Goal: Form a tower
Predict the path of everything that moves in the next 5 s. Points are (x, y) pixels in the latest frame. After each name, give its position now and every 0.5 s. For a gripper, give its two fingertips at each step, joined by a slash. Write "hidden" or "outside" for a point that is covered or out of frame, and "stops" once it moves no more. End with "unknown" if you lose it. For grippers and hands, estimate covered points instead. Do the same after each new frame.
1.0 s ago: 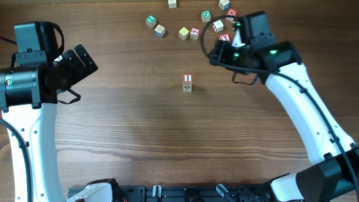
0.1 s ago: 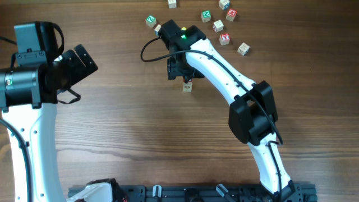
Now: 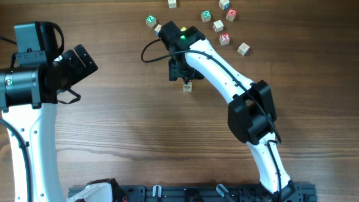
robot's right gripper: (177, 78)/(196, 77) (181, 78)/(195, 78) (182, 79)/(193, 80) (183, 80)/(191, 80) (178, 79)/(196, 80) (178, 84)/(195, 85) (181, 86)/(193, 86) (183, 86)/(191, 86) (179, 86)/(195, 86) (179, 59)/(208, 61) (296, 62)/(341, 67)

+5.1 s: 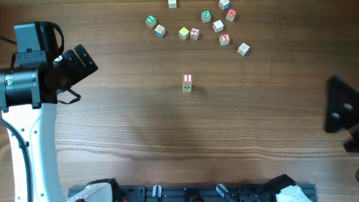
robot's left gripper: (57, 80)/(87, 61) (57, 80)/(87, 61) (57, 80)/(87, 61) (71, 67)/(104, 57) (97, 108)/(125, 107) stops
robot's right gripper: (330, 74)/outside (286, 100)/(317, 95) (265, 101)/(287, 104) stops

